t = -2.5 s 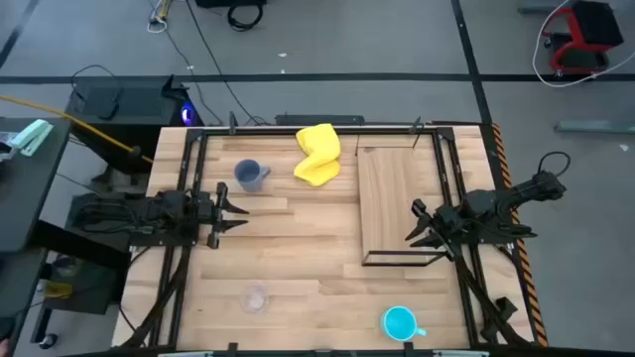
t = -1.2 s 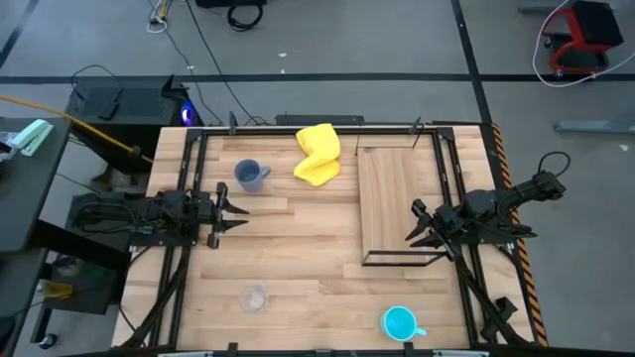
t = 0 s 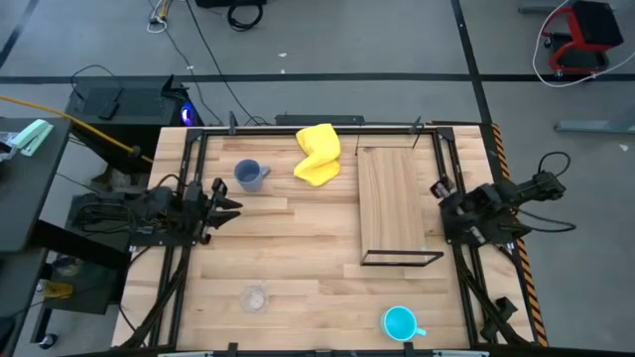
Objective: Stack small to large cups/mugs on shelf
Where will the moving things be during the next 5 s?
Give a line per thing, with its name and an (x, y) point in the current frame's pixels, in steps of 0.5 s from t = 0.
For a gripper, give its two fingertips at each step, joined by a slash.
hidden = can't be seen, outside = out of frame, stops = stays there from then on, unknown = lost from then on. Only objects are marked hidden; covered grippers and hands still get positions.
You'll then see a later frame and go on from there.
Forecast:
turquoise mug: (400, 323) (400, 323) (400, 323) (400, 323) (400, 323) (400, 323) (400, 323) (400, 323) (400, 323) (381, 322) (349, 259)
robot's right gripper: (450, 218)/(445, 211) (485, 200)/(478, 193) (449, 211)/(441, 206) (394, 279)/(391, 274) (392, 322)/(391, 315) (405, 307)/(407, 301) (405, 313)/(407, 307) (405, 314)/(408, 308) (406, 310)/(406, 309) (390, 317)/(390, 316) (354, 240)/(354, 239)

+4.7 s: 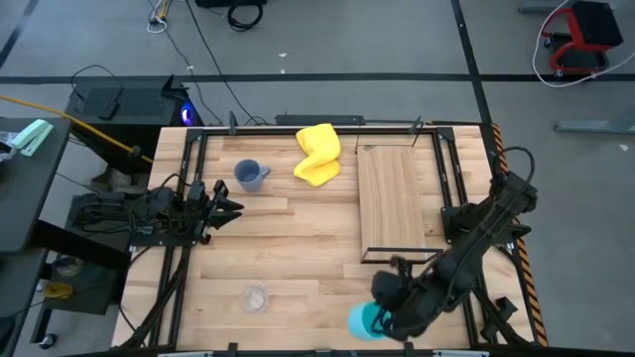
turquoise mug: (369, 321) (335, 217) (327, 203) (325, 209) stops
robot's left gripper: (244, 208)/(242, 214) (244, 208)/(242, 214) (244, 208)/(242, 214) (245, 209)/(244, 215) (247, 210)/(245, 216) (247, 210)/(245, 216) (247, 210)/(245, 216) (243, 212)/(241, 218) (253, 220)/(253, 226) (228, 258)/(229, 262) (233, 293)/(236, 298)
robot's right gripper: (375, 299)/(375, 299) (344, 198)/(344, 198) (329, 192)/(329, 192) (323, 197)/(323, 196) (320, 197)/(320, 197) (320, 198)/(320, 195) (321, 196)/(321, 190) (329, 182)/(330, 177) (350, 209)/(351, 202) (375, 261)/(376, 253) (384, 292)/(385, 284)

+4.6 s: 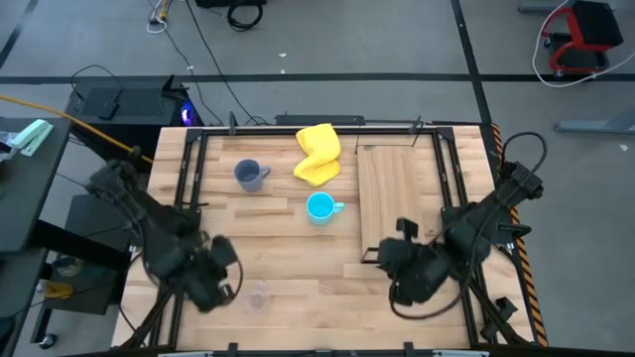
clear plastic cup: (255, 298) (255, 298) (255, 298) (255, 298) (267, 299) (297, 299) (326, 299) (341, 295) stops
robot's left gripper: (224, 268)/(226, 271) (236, 293)/(240, 299) (241, 290)/(246, 298) (240, 288)/(245, 294) (245, 288)/(245, 289) (279, 291)/(279, 291) (322, 294)/(322, 294) (341, 285)/(341, 285) (344, 284)/(344, 284) (342, 284)/(342, 285) (343, 284)/(342, 289)
robot's right gripper: (378, 268)/(379, 261) (384, 293)/(385, 285) (381, 297)/(382, 290) (381, 296)/(381, 289) (380, 296)/(381, 289) (395, 296)/(396, 289) (429, 300)/(432, 295) (431, 303)/(435, 297) (425, 304)/(429, 299) stops

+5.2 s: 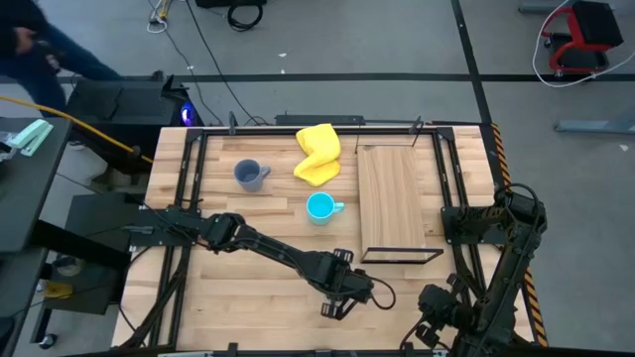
robot's left gripper: (345, 283)/(344, 290) (339, 274)/(338, 284) (303, 265)/(303, 275) (293, 280)/(294, 289) (267, 307)/(268, 313) (264, 271)/(265, 274) (234, 230)/(236, 233) (236, 240)/(239, 244) stops
robot's right gripper: (421, 305)/(425, 299) (421, 305)/(425, 298) (412, 307)/(416, 299) (386, 315)/(387, 306) (368, 303)/(368, 294) (363, 297)/(363, 287) (359, 308)/(357, 298) (347, 309)/(345, 300) (346, 306)/(345, 297) (348, 306)/(347, 297) (349, 309)/(348, 301)

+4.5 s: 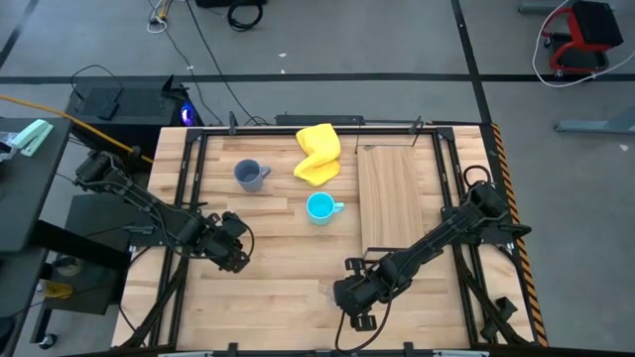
clear plastic cup: (339, 296) (339, 296) (339, 296) (339, 296) (339, 296) (340, 293) (356, 250) (371, 201) (401, 215) (396, 225) (394, 229)
robot's left gripper: (240, 243)/(243, 246) (240, 243)/(243, 246) (240, 242)/(243, 246) (240, 242)/(243, 246) (241, 242)/(243, 246) (241, 241)/(244, 244) (241, 241)/(243, 244) (243, 240)/(244, 243) (248, 232)/(249, 235) (255, 229)/(256, 232) (257, 230)/(258, 233)
robot's right gripper: (348, 306)/(347, 297) (349, 309)/(348, 301) (349, 309)/(348, 301) (349, 307)/(348, 300) (346, 300)/(346, 300) (345, 304)/(345, 304) (359, 264)/(359, 264) (372, 210)/(372, 210) (402, 229)/(402, 229) (398, 236)/(398, 236) (394, 243)/(394, 243)

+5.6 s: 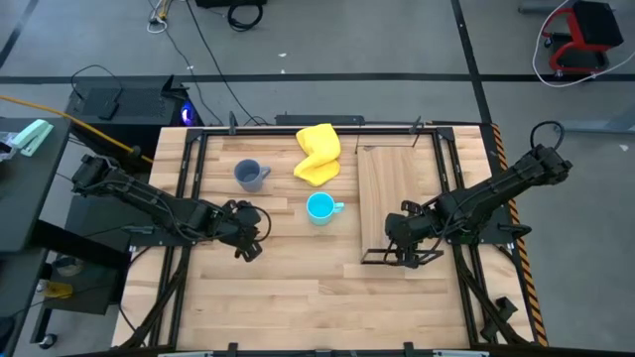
robot's left gripper: (258, 230)/(260, 233) (261, 229)/(262, 232) (294, 206)/(295, 209) (319, 203)/(319, 206) (345, 202)/(346, 205) (365, 204)/(365, 208) (371, 207)/(371, 211) (371, 212)/(371, 215) (370, 213)/(370, 216) (370, 202)/(371, 206) (375, 205)/(375, 209)
robot's right gripper: (393, 244)/(393, 241) (390, 245)/(391, 238) (392, 228)/(393, 222) (417, 227)/(418, 227) (418, 228)/(418, 228) (414, 236)/(414, 236) (410, 232)/(410, 232) (406, 225)/(406, 225) (403, 212)/(403, 212) (410, 228)/(410, 228) (405, 238)/(405, 238)

